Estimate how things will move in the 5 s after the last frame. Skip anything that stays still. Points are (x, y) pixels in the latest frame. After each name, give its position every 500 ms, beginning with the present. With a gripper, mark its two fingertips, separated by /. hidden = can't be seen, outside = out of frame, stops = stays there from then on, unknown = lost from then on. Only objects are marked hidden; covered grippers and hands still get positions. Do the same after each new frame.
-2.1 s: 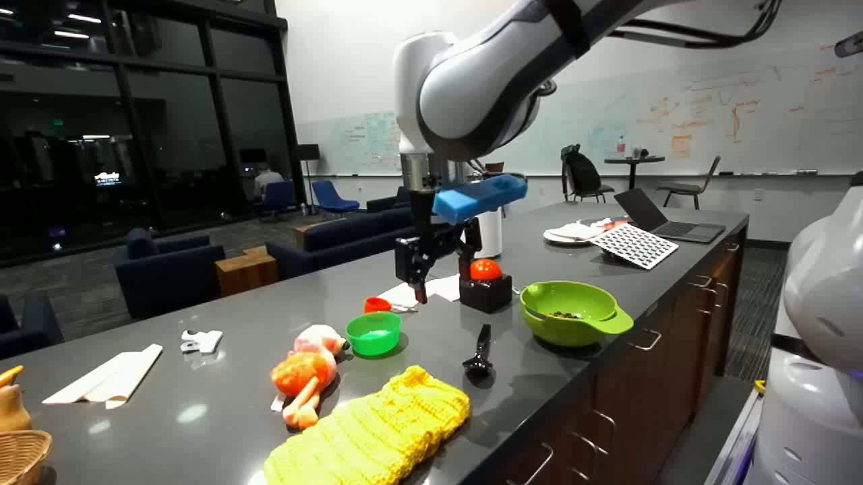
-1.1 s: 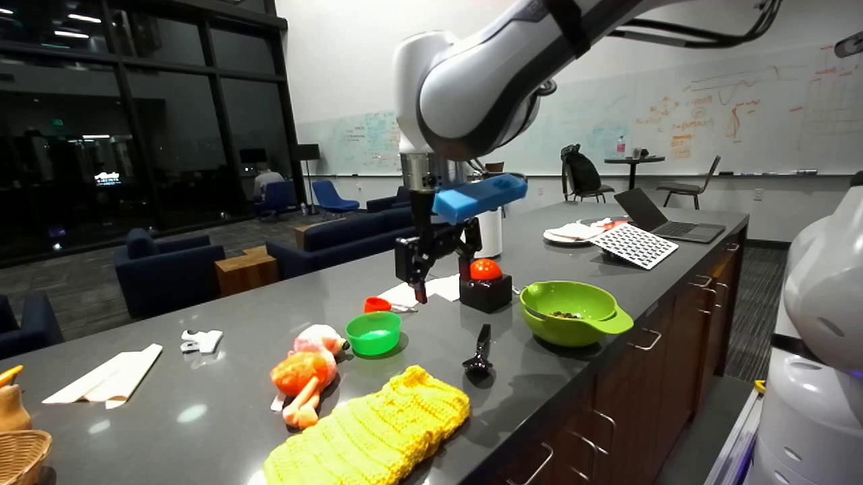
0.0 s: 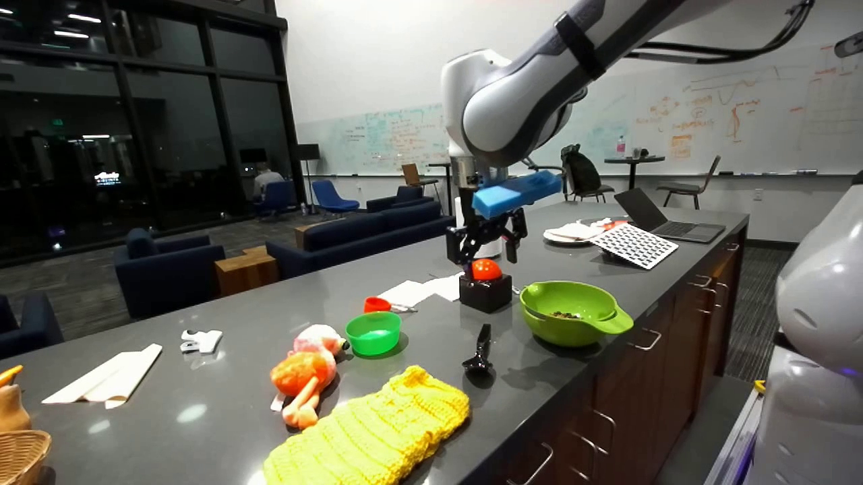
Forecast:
gripper: (510, 263)/(471, 280) (550, 269)/(508, 282) (556, 278)/(515, 287) (543, 276)/(502, 282) (532, 269)/(493, 275) (532, 269)/(493, 275) (532, 270)/(493, 276) (538, 276)/(499, 281) (545, 296)/(505, 300) (549, 320)/(510, 324) (539, 330)/(522, 332)

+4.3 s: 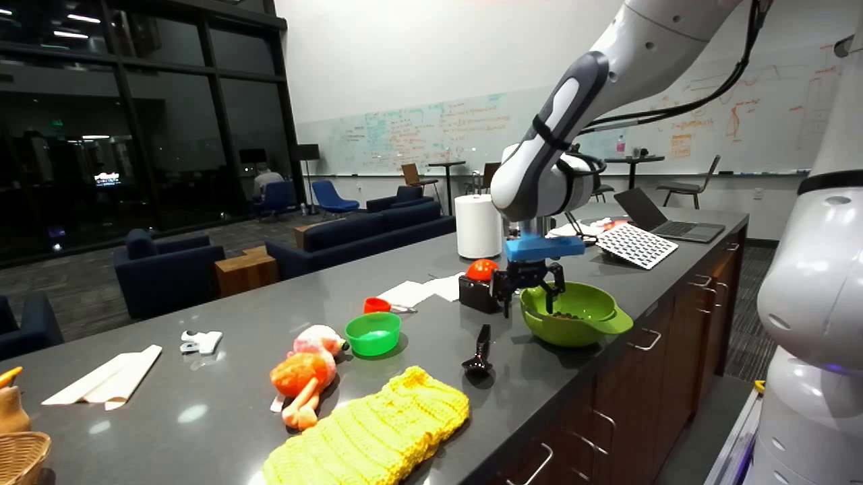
lime green colander bowl: (572, 313) (574, 313) (577, 313) (578, 311) (575, 306) (572, 301) (562, 294) (537, 286) (512, 285) (489, 292) (467, 298)
gripper: (548, 313)/(508, 317) (543, 328)/(519, 331) (536, 327)/(526, 328) (537, 325)/(529, 326) (537, 323)/(530, 324) (531, 317)/(526, 319) (524, 307)/(519, 309) (495, 302)/(490, 304) (474, 306)/(469, 309) (451, 319)/(447, 322) (429, 323)/(425, 326)

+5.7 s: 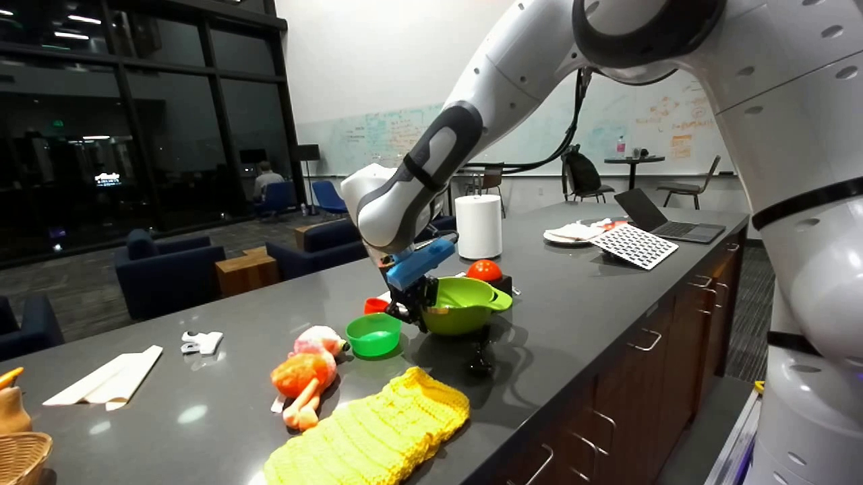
gripper: (429, 327)/(425, 330) (426, 328)/(422, 331) (429, 322)/(416, 331) (434, 302)/(406, 322) (452, 282)/(418, 300) (493, 271)/(453, 285) (519, 291)/(475, 299) (521, 290)/(476, 298) (510, 302)/(465, 308) (497, 318)/(452, 321) (489, 336)/(444, 337)

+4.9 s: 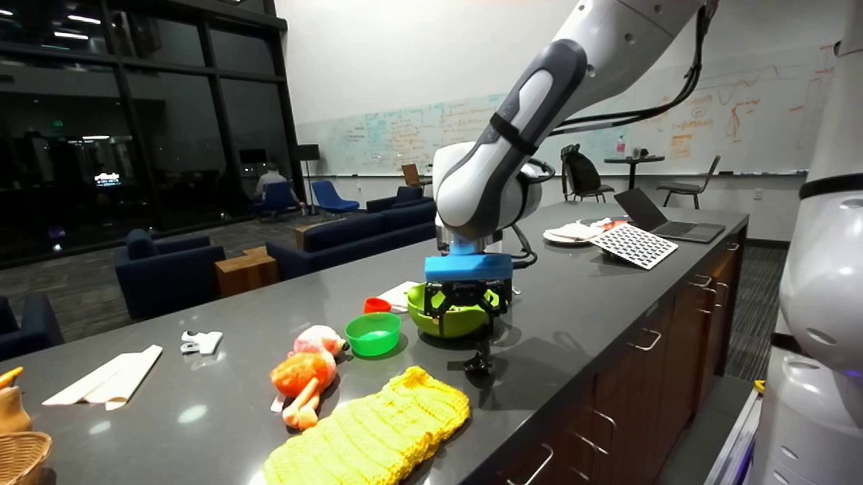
lime green colander bowl: (453, 307) (453, 307) (453, 307) (453, 307) (450, 307) (438, 309) (432, 310) (426, 311) (418, 313) stops
black scoop: (480, 354) (480, 354) (480, 354) (479, 354) (458, 356) (435, 356) (413, 358) (390, 359) (367, 361) (340, 356) (336, 322)
small green bowl: (374, 333) (374, 333) (374, 333) (374, 333) (374, 333) (373, 333) (367, 332) (360, 332) (353, 331) stops
gripper: (489, 333)/(444, 335) (486, 346)/(442, 347) (483, 350)/(440, 352) (482, 354)/(440, 357) (463, 355)/(441, 357) (445, 362)/(441, 362) (428, 370)/(424, 371) (405, 369)/(401, 370) (378, 370)/(374, 371) (350, 368)/(345, 369) (344, 333)/(340, 333)

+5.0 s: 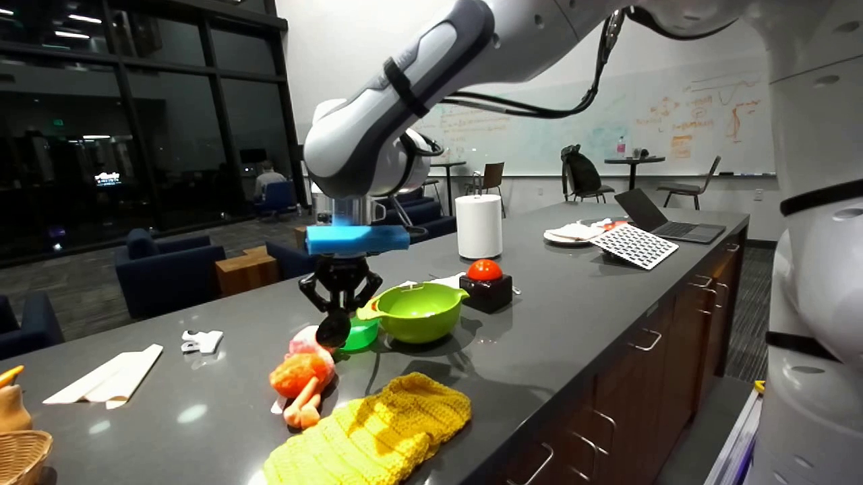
black scoop: (336, 322) (348, 281) (370, 280) (386, 287) (393, 295) (399, 303) (405, 310) stops
gripper: (344, 333)/(340, 333) (354, 291)/(350, 290) (374, 292)/(371, 291) (388, 301)/(385, 299) (399, 310)/(396, 309) (409, 323)/(395, 316) (420, 326)/(385, 314) (426, 322)/(385, 317) (429, 308)/(389, 313) (419, 283)/(379, 291) (419, 276)/(375, 286)

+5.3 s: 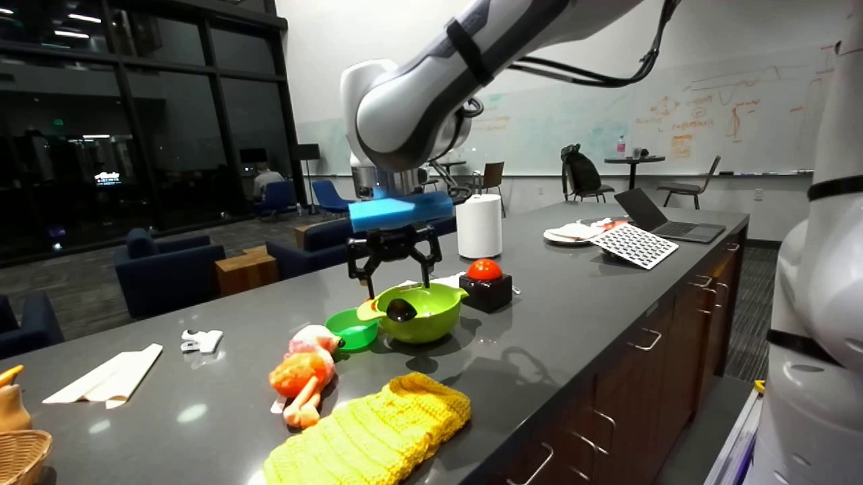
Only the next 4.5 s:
yellow knitted cloth: (371, 435) (371, 435) (371, 435) (371, 435) (371, 435) (369, 435) (383, 431) (422, 412) (437, 400) (433, 400)
gripper: (424, 287)/(375, 297) (433, 322)/(382, 331) (445, 355)/(393, 364) (449, 381)/(397, 390) (442, 400)/(409, 407) (425, 404)/(418, 405) (437, 387)/(432, 389) (471, 355)/(467, 357) (475, 328)/(471, 330) (445, 335)/(441, 338)

